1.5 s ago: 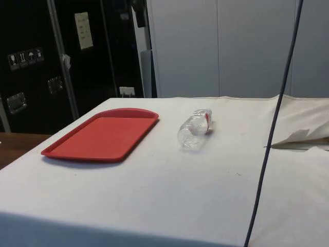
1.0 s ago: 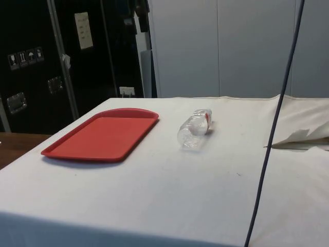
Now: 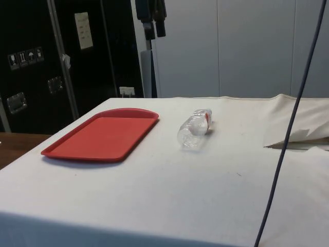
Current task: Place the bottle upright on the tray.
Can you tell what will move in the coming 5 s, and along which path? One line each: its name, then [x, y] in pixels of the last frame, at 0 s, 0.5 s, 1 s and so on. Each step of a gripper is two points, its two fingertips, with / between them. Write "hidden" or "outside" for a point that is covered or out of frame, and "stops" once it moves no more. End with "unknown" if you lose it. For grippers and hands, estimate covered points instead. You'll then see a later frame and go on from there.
black two-finger gripper: [151, 39]/[161, 36] [157, 43]/[167, 39] [163, 46]/[173, 41] [169, 53]/[177, 47] [173, 63]/[181, 56] [176, 72]/[185, 64] [180, 77]/[189, 69] [183, 82]/[193, 74] [186, 87]/[197, 78] [188, 91]/[201, 82] [190, 94]/[204, 85]

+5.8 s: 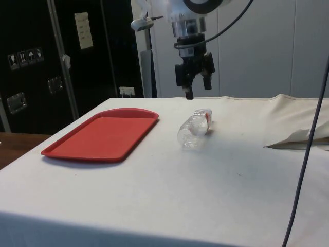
black two-finger gripper: [190, 99]/[208, 89] [188, 98]/[208, 89] [186, 98]/[209, 88] [184, 97]/[209, 88] [183, 97]/[209, 88] [182, 97]/[210, 88] [182, 97]/[211, 89] [182, 97]/[211, 89] [182, 97]/[212, 90] [182, 98]/[213, 92] [181, 99]/[213, 94]

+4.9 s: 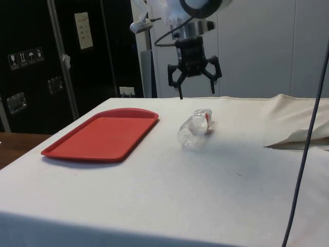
black two-finger gripper: [181, 99]/[213, 93] [181, 100]/[212, 95] [180, 101]/[212, 98] [180, 104]/[211, 101] [180, 107]/[211, 106] [181, 110]/[211, 110] [182, 109]/[212, 109] [184, 107]/[213, 107] stops

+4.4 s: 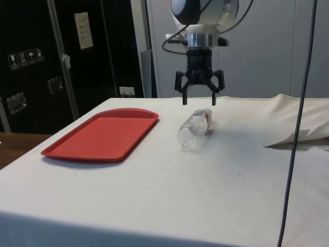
black two-finger gripper: [185, 104]/[214, 105] [183, 105]/[213, 106] [182, 105]/[212, 107] [182, 107]/[212, 109] [183, 109]/[212, 112] [183, 113]/[212, 115] [184, 116]/[213, 118] [185, 118]/[214, 120] stops

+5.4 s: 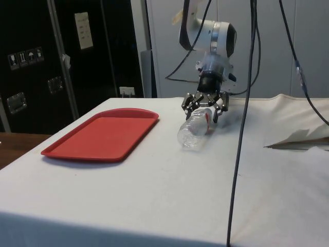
clear plastic bottle: [195, 127] [195, 127] [193, 124] [193, 118] [192, 112] [192, 106] [191, 99] [190, 97] [189, 97] stops
black two-finger gripper: [187, 120]/[215, 122] [188, 122]/[213, 124] [193, 122]/[207, 124] [192, 116]/[206, 118] [192, 110]/[206, 112] [192, 104]/[206, 106] [191, 98]/[205, 100] [189, 95]/[203, 97] [188, 94]/[202, 95] [187, 93]/[201, 94] [186, 91]/[200, 92]

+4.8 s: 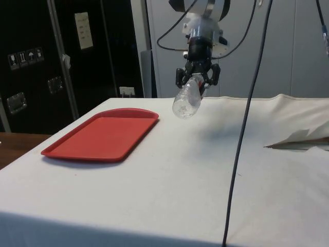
clear plastic bottle: [188, 96] [187, 95] [186, 94] [184, 92] [183, 90] [181, 86] [180, 82] [178, 77] [176, 69] [172, 64] [169, 63]
black two-finger gripper: [187, 92]/[200, 93] [185, 91]/[199, 91] [184, 89]/[198, 90] [182, 87]/[196, 86] [179, 84]/[194, 83] [177, 80]/[192, 78] [175, 74]/[190, 73] [173, 69]/[188, 67] [171, 61]/[186, 59] [167, 56]/[182, 54] [164, 55]/[179, 54]

